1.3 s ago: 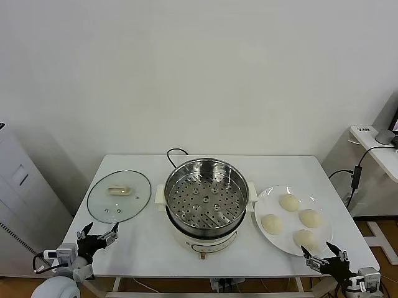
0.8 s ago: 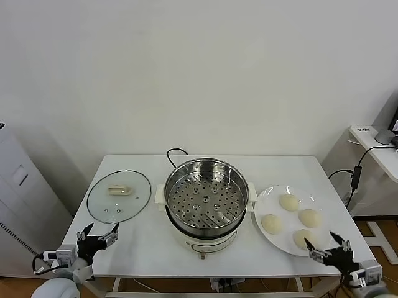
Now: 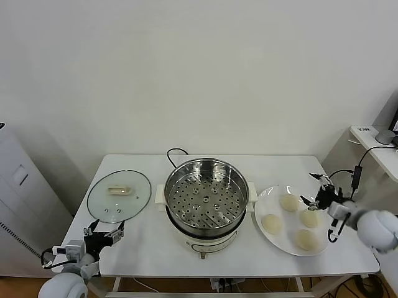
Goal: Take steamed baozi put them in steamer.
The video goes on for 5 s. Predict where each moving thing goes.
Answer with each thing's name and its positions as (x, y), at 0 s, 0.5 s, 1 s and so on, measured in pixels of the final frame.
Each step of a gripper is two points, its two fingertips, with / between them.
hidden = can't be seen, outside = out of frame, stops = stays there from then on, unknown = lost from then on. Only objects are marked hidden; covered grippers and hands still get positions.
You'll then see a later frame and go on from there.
white baozi: (289, 202) (289, 202) (289, 202) (289, 202) (289, 202) (293, 193) (273, 162) (232, 155) (211, 166) (206, 177) (206, 180)
robot's left gripper: (99, 221)/(123, 222) (103, 218)/(127, 219) (106, 217)/(130, 218) (109, 216)/(132, 217) (110, 214)/(133, 215) (111, 213)/(134, 215) (113, 212)/(137, 213) stops
robot's right gripper: (309, 176)/(302, 197) (300, 181)/(301, 203) (300, 187)/(303, 208) (291, 191)/(295, 211) (289, 196)/(292, 209) (293, 184)/(296, 197) (264, 149)/(270, 162) (217, 153)/(229, 162) (201, 170)/(215, 173) (201, 179)/(215, 181) (199, 181)/(218, 183)

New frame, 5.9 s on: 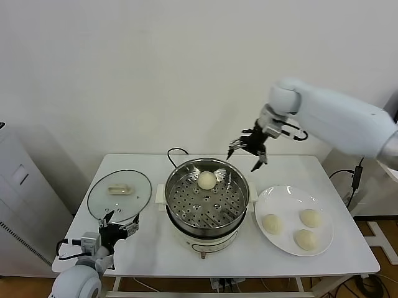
white baozi: (272, 224) (272, 224) (272, 224) (272, 224) (272, 224) (271, 219) (268, 194) (259, 174) (223, 167) (200, 179) (190, 191)
robot's right gripper: (239, 161)/(260, 176) (271, 175)/(283, 196) (276, 194)/(284, 216) (274, 210)/(281, 232) (273, 219)/(278, 235) (274, 219)/(277, 231) (276, 190)/(280, 202) (254, 165)/(257, 178) (221, 163)/(222, 176) (201, 178)/(202, 190) (194, 188)/(194, 201)

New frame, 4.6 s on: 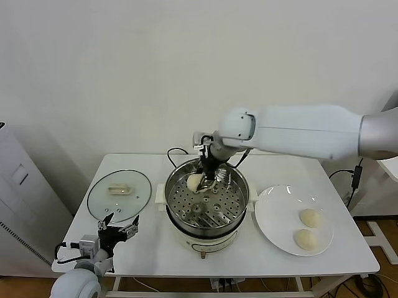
white baozi: (197, 183) (188, 193) (185, 197) stops
white baozi: (305, 240) (305, 240) (305, 240) (305, 240) (305, 240) (305, 240) (305, 240) (305, 240) (305, 240) (302, 232) (279, 193)
robot's right gripper: (200, 181)/(200, 193) (192, 190)/(192, 202) (188, 187)/(187, 207) (207, 169)/(207, 192) (265, 172)/(269, 195) (292, 196)/(301, 218) (302, 212)/(312, 235) (305, 225)/(316, 247) (304, 234)/(313, 251) (306, 232)/(311, 244) (275, 177)/(281, 188)

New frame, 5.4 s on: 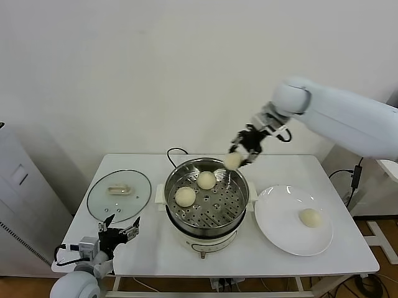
white baozi: (233, 161) (216, 192) (206, 213) (206, 218) stops
robot's left gripper: (114, 216)/(138, 218) (112, 216)/(136, 218) (111, 217)/(135, 218) (109, 218)/(133, 219) stops
robot's right gripper: (223, 160)/(232, 171) (199, 199)/(213, 204) (200, 217)/(215, 217) (198, 221)/(218, 219) (201, 195)/(227, 199) (256, 160)/(276, 176) (302, 174)/(318, 193) (307, 192)/(321, 212) (310, 203)/(322, 223) (307, 211)/(316, 227) (310, 214)/(315, 223)

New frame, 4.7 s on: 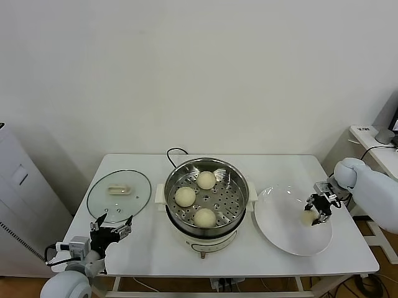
white baozi: (310, 217) (312, 210) (289, 187) (251, 175) (232, 180) (228, 190) (225, 196) stops
robot's left gripper: (106, 216)/(130, 217) (106, 216)/(130, 217) (108, 217)/(132, 219) (110, 217)/(134, 218) (108, 217)/(133, 218) (106, 217)/(130, 218) (104, 217)/(128, 218) (103, 216)/(128, 216) (97, 210)/(122, 211) (94, 212)/(118, 216) (85, 200)/(107, 211)
robot's right gripper: (308, 214)/(314, 225) (309, 205)/(314, 215) (285, 183)/(289, 194) (252, 172)/(254, 184) (234, 178)/(236, 189) (229, 188)/(231, 199) (227, 188)/(230, 209) (231, 161)/(228, 182) (247, 136)/(235, 152) (277, 145)/(258, 153) (307, 182)/(286, 184)

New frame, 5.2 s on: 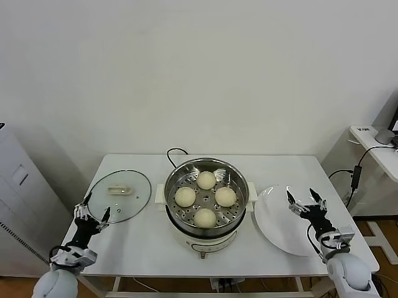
glass lid with cream handle: (119, 196) (119, 196) (119, 196) (119, 196) (119, 196) (116, 192) (108, 178) (111, 166) (137, 167) (161, 175) (170, 179)
robot's left gripper: (90, 195)/(108, 208) (111, 191)/(118, 206) (114, 180)/(118, 195) (115, 174)/(118, 189) (116, 173)/(119, 184) (116, 175)/(117, 178) (105, 162)/(106, 163) (105, 143)/(105, 144) (138, 147)/(138, 148) (160, 154)/(160, 155) (176, 158)/(176, 159)
robot's right gripper: (312, 191)/(291, 192) (314, 204)/(293, 204) (312, 209)/(291, 209) (313, 210)/(291, 210) (314, 213)/(293, 213) (316, 213)/(295, 213) (318, 211)/(297, 211) (320, 208)/(298, 208) (325, 206)/(303, 207) (323, 207)/(301, 207) (322, 208)/(300, 208)

